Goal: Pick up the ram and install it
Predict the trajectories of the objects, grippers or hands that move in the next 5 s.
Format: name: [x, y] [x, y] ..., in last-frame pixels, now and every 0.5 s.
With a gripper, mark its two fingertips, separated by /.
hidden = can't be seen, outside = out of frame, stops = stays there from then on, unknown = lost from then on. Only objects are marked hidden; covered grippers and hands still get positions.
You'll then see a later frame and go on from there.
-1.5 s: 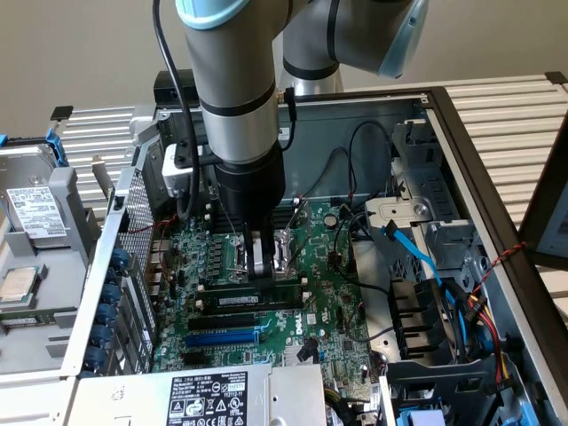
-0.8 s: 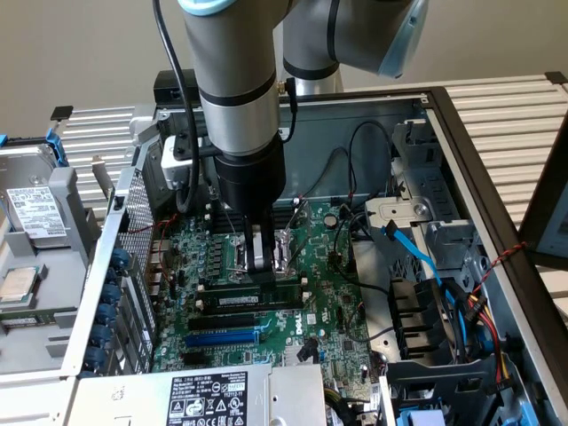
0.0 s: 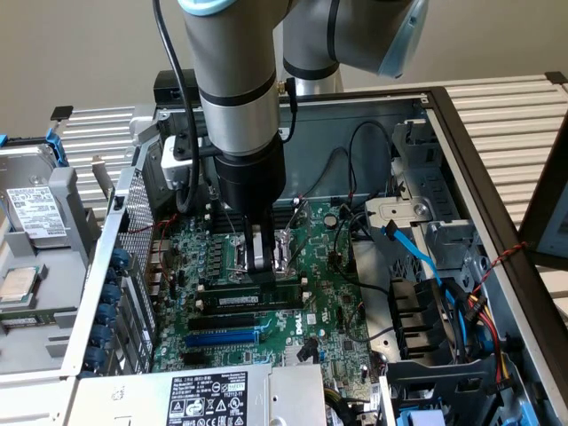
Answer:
black robot gripper: [265, 292]/[265, 288] [265, 293]/[265, 288] [265, 293]/[265, 289] [265, 294]/[265, 290] [265, 295]/[265, 291] [265, 296]/[265, 292] [265, 297]/[265, 293] [265, 298]/[265, 294] [264, 292]/[264, 288] [249, 289]/[249, 286] [240, 290]/[240, 287]

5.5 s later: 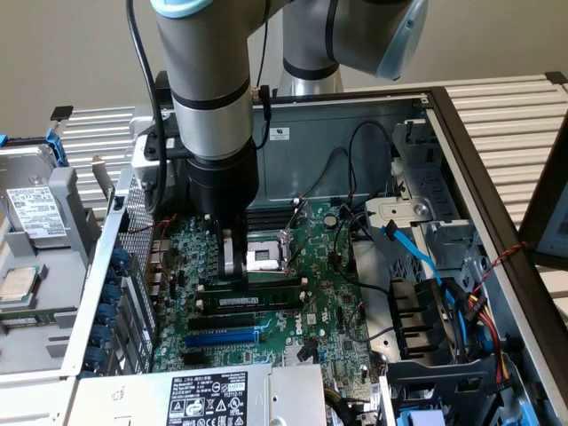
black robot gripper: [240, 295]/[240, 291] [240, 297]/[240, 294] [240, 299]/[240, 296] [248, 295]/[248, 292] [255, 292]/[255, 288] [260, 289]/[260, 285] stops

